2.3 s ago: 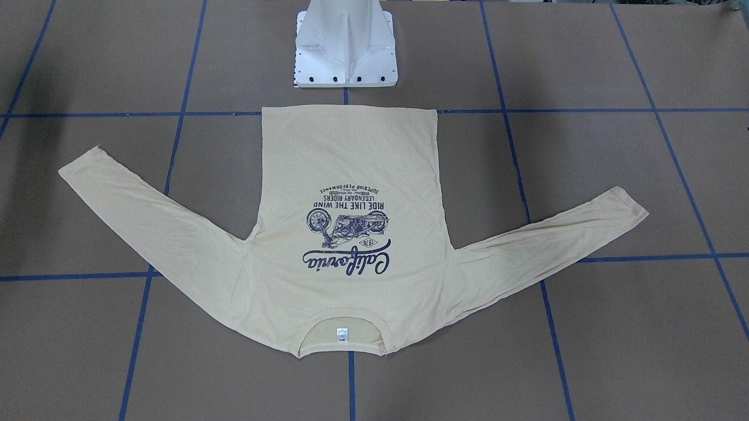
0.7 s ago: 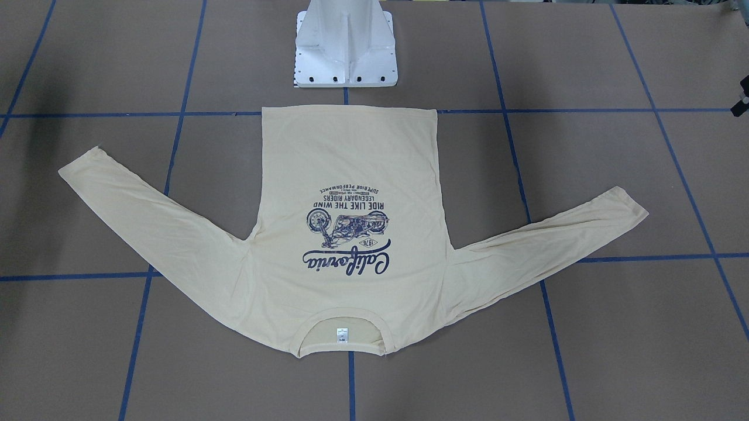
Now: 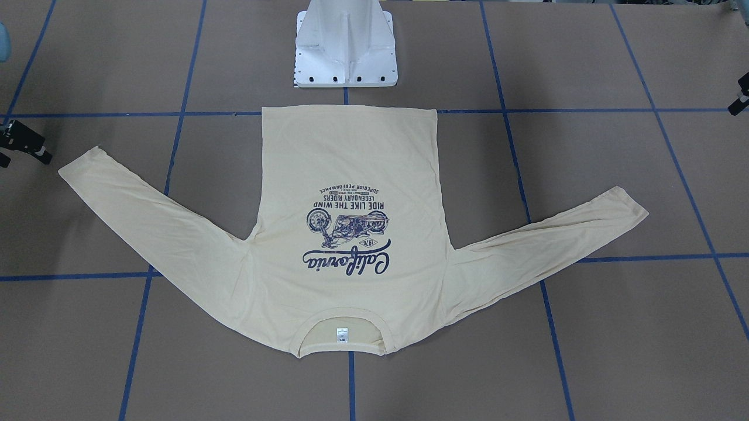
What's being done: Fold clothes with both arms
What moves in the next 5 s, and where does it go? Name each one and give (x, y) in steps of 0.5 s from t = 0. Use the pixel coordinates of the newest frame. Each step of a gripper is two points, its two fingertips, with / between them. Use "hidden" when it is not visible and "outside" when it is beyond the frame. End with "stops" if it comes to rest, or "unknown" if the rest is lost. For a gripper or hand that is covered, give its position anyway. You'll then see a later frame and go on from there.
robot's right gripper: (50, 162)/(11, 165) (78, 174)/(48, 175) (79, 168)/(56, 166) (75, 162)/(52, 160) (78, 169)/(54, 167) (76, 173)/(55, 171) (71, 174)/(59, 173) (64, 172)/(63, 172) (85, 175)/(85, 175) (162, 207)/(162, 207) (254, 209)/(254, 209)

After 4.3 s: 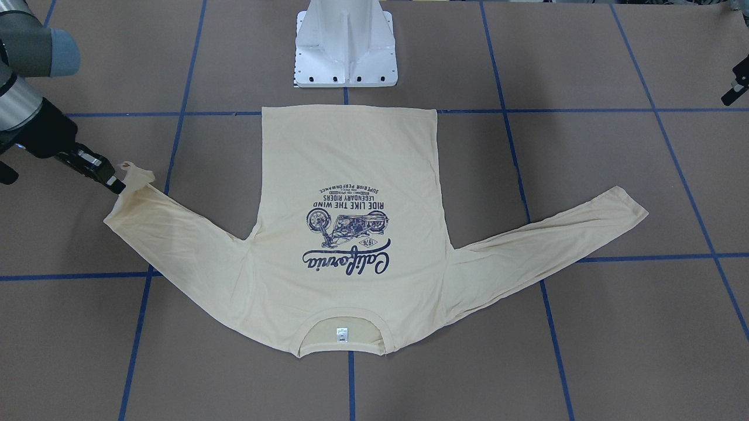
cream long-sleeve printed shirt: (348, 237) (355, 238) (362, 238) (369, 239) stops
robot's left gripper: outside/(725, 105) outside/(723, 105) outside/(722, 105) outside/(720, 106) outside/(720, 106) outside/(720, 106) outside/(719, 106) outside/(716, 106) (745, 127)/(704, 109) (736, 170)/(692, 158) (726, 198)/(690, 187)
robot's right gripper: (121, 191)/(121, 190) (210, 213)/(210, 213) (323, 208)/(323, 208) (434, 206)/(433, 206) (459, 230)/(459, 230) (482, 237)/(481, 237) (485, 251)/(484, 251) (495, 257)/(483, 256) (510, 244)/(462, 239) (398, 215)/(357, 209) (304, 188)/(265, 184)

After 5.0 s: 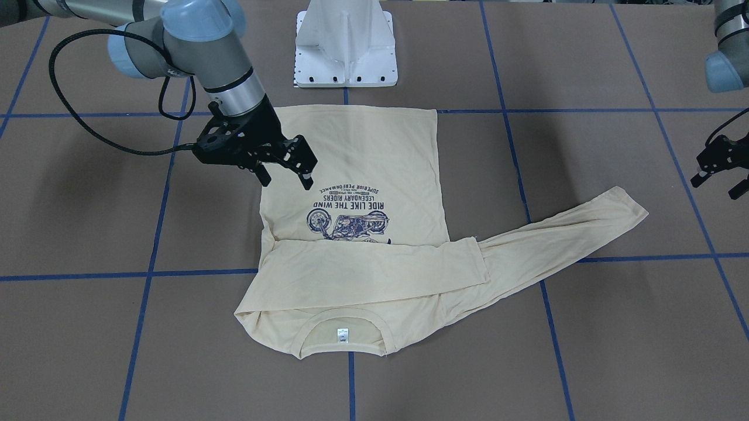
robot's left gripper: (729, 197)/(692, 185) (689, 209)/(660, 199) (676, 217)/(650, 209) (661, 219)/(641, 212) (655, 216)/(638, 210) (652, 215)/(635, 209) (651, 215)/(636, 210) (649, 215)/(635, 211) (640, 213)/(640, 213) (627, 196)/(627, 196) (584, 176)/(584, 176)
robot's right gripper: (308, 188)/(269, 185) (278, 187)/(240, 183) (277, 188)/(239, 184) (278, 188)/(241, 183) (279, 187)/(242, 183) (279, 187)/(241, 183) (279, 188)/(241, 184) (279, 188)/(241, 184) (278, 188)/(241, 184) (276, 190)/(239, 185) (250, 188)/(213, 183)

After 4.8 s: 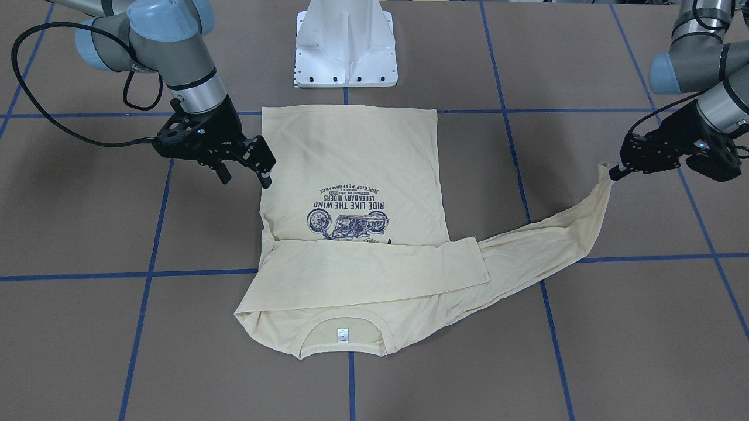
cream long-sleeve printed shirt: (371, 240) (366, 239) (360, 238) (355, 237) stops
robot's left gripper: (609, 178)/(609, 178) (500, 173)/(500, 173) (368, 190)/(368, 190) (305, 230)/(305, 231) (268, 261)/(268, 261) (249, 273)/(248, 273) (249, 268)/(225, 272) (273, 225)/(237, 228) (365, 183)/(334, 181) (441, 163)/(413, 158) (470, 161)/(442, 157)
robot's right gripper: (267, 187)/(229, 183) (205, 200)/(166, 194) (105, 216)/(56, 211) (17, 211)/outside (4, 205)/outside (9, 202)/outside (18, 198)/outside (98, 191)/(60, 189) (188, 164)/(159, 158) (233, 127)/(206, 119) (268, 102)/(247, 93)

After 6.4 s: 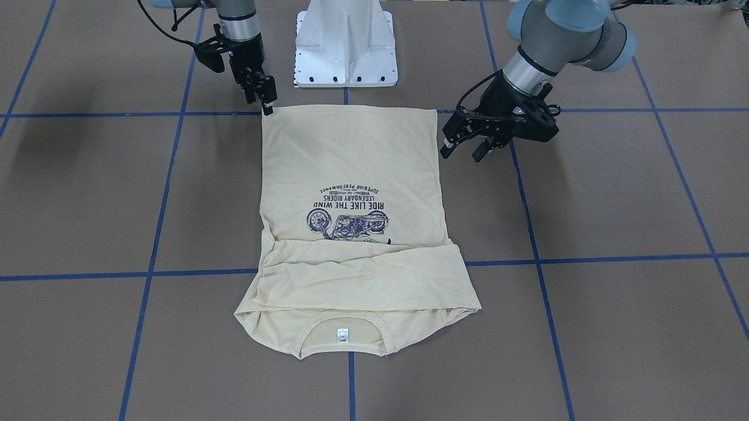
robot's left gripper: (473, 160)/(443, 157) (473, 160)/(443, 156) (473, 160)/(443, 157) (473, 160)/(443, 157) (472, 161)/(442, 157) (464, 150)/(436, 151) (442, 121)/(419, 126) (448, 108)/(421, 116) (441, 110)/(423, 116) stops
robot's right gripper: (268, 115)/(252, 104) (270, 115)/(254, 104) (269, 115)/(255, 106) (270, 114)/(264, 109) stops

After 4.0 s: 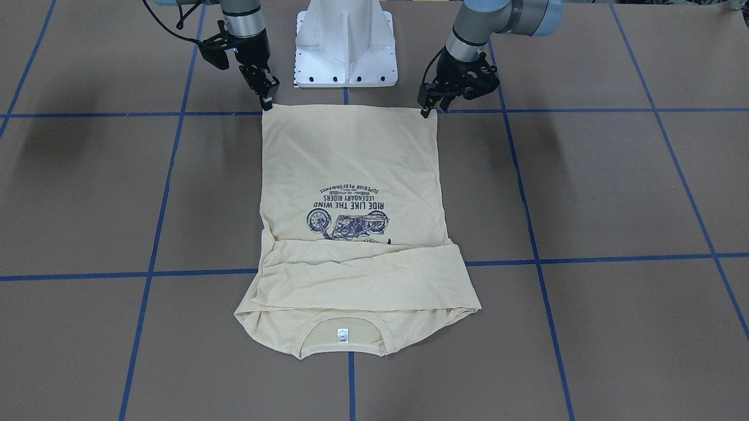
cream long-sleeve printed shirt: (353, 237) (353, 237) (353, 237) (353, 237) (353, 236) (353, 234) (353, 229) (353, 229) (354, 250) (356, 267) (358, 269)
robot's left gripper: (442, 110)/(423, 117) (440, 110)/(424, 115) (439, 109)/(425, 114) (437, 110)/(427, 114) (432, 111)/(432, 111) (428, 94)/(428, 94) (420, 65)/(420, 65) (431, 99)/(431, 99) (460, 154)/(460, 154) (474, 200)/(473, 200) (479, 257)/(479, 257)
robot's right gripper: (268, 110)/(267, 110) (268, 110)/(267, 110) (267, 110)/(267, 110) (266, 110)/(266, 110) (266, 110)/(266, 110) (267, 108)/(267, 108) (265, 101)/(265, 101) (264, 130)/(264, 130) (233, 195)/(233, 195) (244, 259)/(243, 258) (252, 329)/(251, 329)

